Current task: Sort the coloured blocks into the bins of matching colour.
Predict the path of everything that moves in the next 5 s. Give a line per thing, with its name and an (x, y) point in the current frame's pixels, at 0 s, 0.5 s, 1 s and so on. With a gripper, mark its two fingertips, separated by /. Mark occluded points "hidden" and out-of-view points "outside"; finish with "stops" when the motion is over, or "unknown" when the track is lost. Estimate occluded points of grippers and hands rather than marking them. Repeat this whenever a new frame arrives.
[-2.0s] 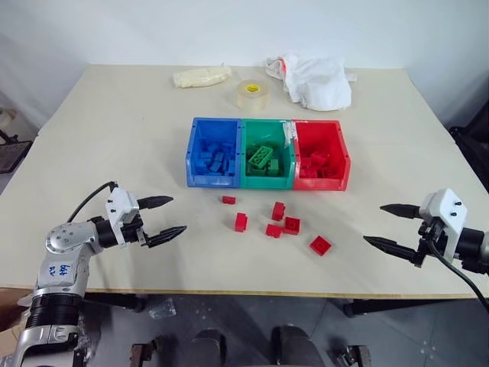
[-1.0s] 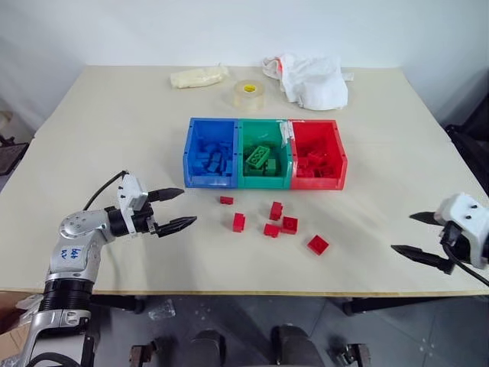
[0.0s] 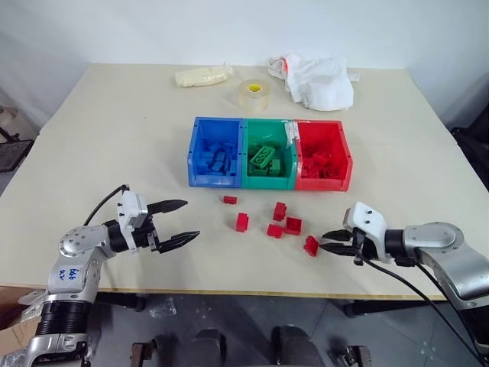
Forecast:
red square block: (311, 245) (304, 244) (305, 244) (315, 199) (325, 154) (325, 143) (325, 150) (325, 157) (324, 159) (322, 159) (320, 160)
red square block: (293, 226) (293, 226) (293, 226) (292, 226) (291, 225) (292, 225) (294, 225) (297, 225) (300, 212) (306, 189) (311, 167)
right gripper: (322, 236)/(319, 245) (329, 235)/(325, 245) (308, 224)/(300, 255) (317, 185)/(307, 208) (325, 145)/(314, 162) (323, 146)/(312, 165) (321, 173)/(310, 198) (318, 200)/(309, 230) (312, 185)/(299, 214) (321, 153)/(303, 181) (330, 122)/(306, 148)

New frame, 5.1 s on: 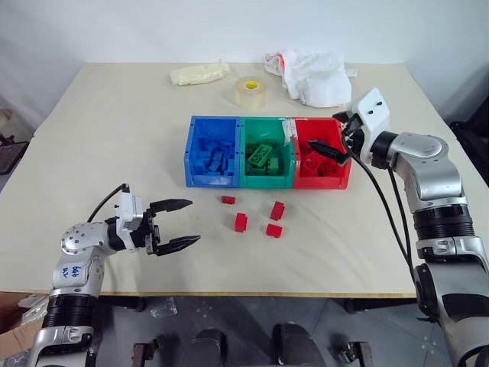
red square block: (313, 163) (324, 166) (322, 166) (325, 166) (322, 166) (321, 166) (320, 165) (324, 166) (319, 165) stops
red block: (274, 231) (278, 231) (277, 230) (279, 231) (294, 196) (317, 153) (319, 159) (326, 153) stops
red block: (277, 210) (282, 211) (280, 211) (282, 211) (277, 211) (275, 212) (274, 212) (277, 212) (274, 211) (274, 207) (290, 169)
left gripper: (193, 202)/(201, 236) (193, 207)/(200, 242) (192, 206)/(199, 239) (187, 207)/(196, 241) (186, 203)/(196, 235) (185, 197)/(197, 230) (184, 196)/(197, 228) (183, 194)/(194, 226) (179, 194)/(192, 228) (171, 200)/(186, 233) (173, 197)/(189, 230)
right gripper: (332, 115)/(307, 141) (359, 186)/(345, 216) (364, 209)/(351, 242) (285, 219)/(278, 249) (296, 186)/(290, 205) (324, 140)/(311, 155) (347, 140)/(327, 166) (383, 204)/(369, 235) (319, 199)/(311, 230) (274, 195)/(271, 219) (291, 162)/(283, 177)

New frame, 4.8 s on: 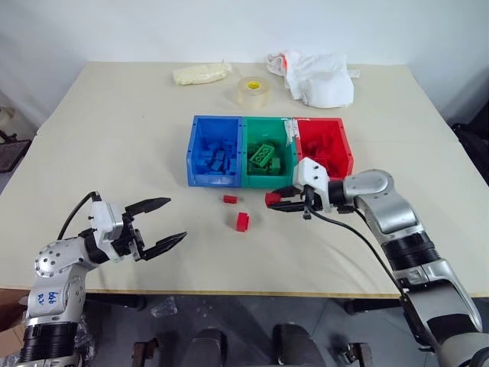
red square block: (321, 165) (318, 164) (318, 164) (320, 164) (327, 166) (327, 165) (331, 166) stops
red block: (322, 153) hidden hidden (322, 154) (327, 154) (327, 154) (332, 155) stops
red block: (273, 199) (309, 143) (313, 160) (310, 159) (314, 160) (313, 159) (319, 160) stops
red block: (242, 222) (241, 222) (241, 222) (242, 222) (247, 222) (246, 221) (250, 220) (287, 178) (318, 142) (326, 165) (326, 165)
small narrow red block: (230, 200) (228, 200) (228, 199) (229, 199) (235, 199) (234, 199) (239, 198) hidden (241, 198) hidden hidden
left gripper: (171, 200)/(187, 232) (177, 194)/(191, 227) (177, 195)/(191, 227) (162, 208)/(179, 237) (175, 216)/(192, 247) (226, 212)/(244, 239) (247, 213)/(259, 228) (283, 172)/(295, 187) (316, 124)/(333, 139) (309, 114)/(336, 136) (262, 153)/(283, 178)
right gripper: (271, 192)/(267, 206) (314, 130)/(300, 147) (325, 128)/(307, 159) (335, 181)/(327, 214) (326, 203)/(324, 237) (332, 204)/(328, 238) (344, 207)/(336, 239) (372, 195)/(355, 226) (387, 191)/(362, 219) (379, 188)/(354, 217) (365, 184)/(345, 214)

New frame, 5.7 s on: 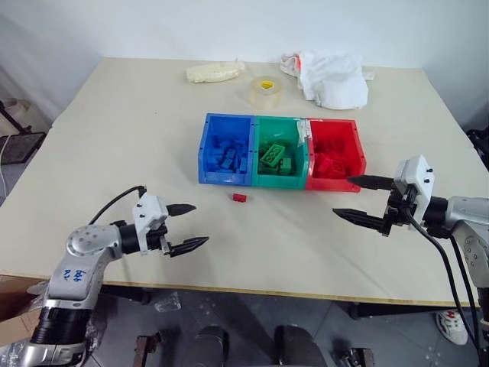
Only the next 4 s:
small narrow red block: (239, 197) (238, 197) (245, 197) (262, 186) (315, 138) (327, 113) (326, 128) (325, 144) (321, 149)
left gripper: (196, 207)/(209, 238) (225, 191)/(239, 217) (242, 189)/(252, 207) (262, 183)/(267, 190) (313, 136)/(322, 144) (319, 107)/(337, 120) (292, 104)/(310, 124) (265, 102)/(283, 127) (232, 119)/(251, 146)
right gripper: (347, 179)/(332, 209) (353, 187)/(337, 218) (365, 192)/(346, 222) (375, 197)/(353, 227) (388, 205)/(361, 232) (388, 212)/(360, 238) (382, 209)/(354, 236) (375, 207)/(349, 235) (372, 206)/(348, 235)

